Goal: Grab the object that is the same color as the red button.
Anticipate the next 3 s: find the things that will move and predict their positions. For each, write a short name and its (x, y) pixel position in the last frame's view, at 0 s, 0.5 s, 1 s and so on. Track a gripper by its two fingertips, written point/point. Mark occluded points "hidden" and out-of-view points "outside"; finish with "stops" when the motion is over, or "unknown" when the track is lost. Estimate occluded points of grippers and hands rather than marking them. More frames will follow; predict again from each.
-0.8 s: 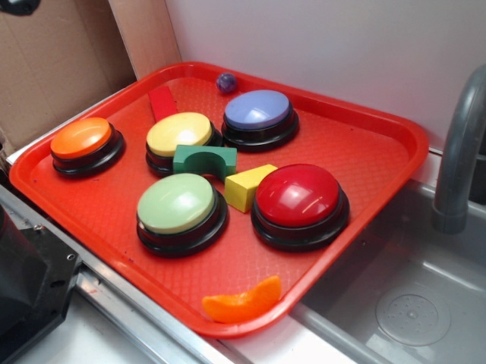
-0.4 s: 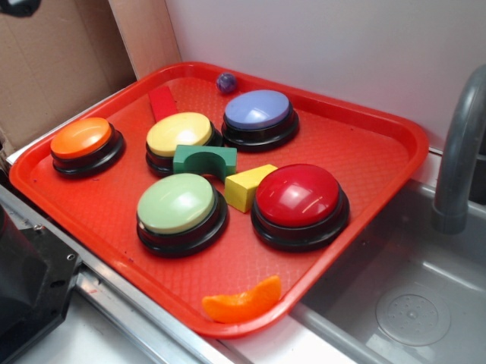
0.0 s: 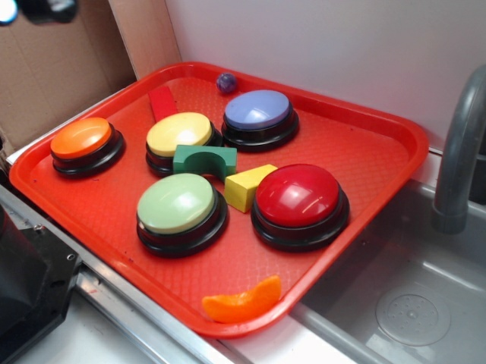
robot's right gripper: (17, 29)/(68, 26) (94, 68)/(152, 59) (133, 91)/(185, 75) (152, 116)/(197, 97) (157, 122)/(194, 107) (159, 121)/(191, 109) (146, 82)/(183, 75)

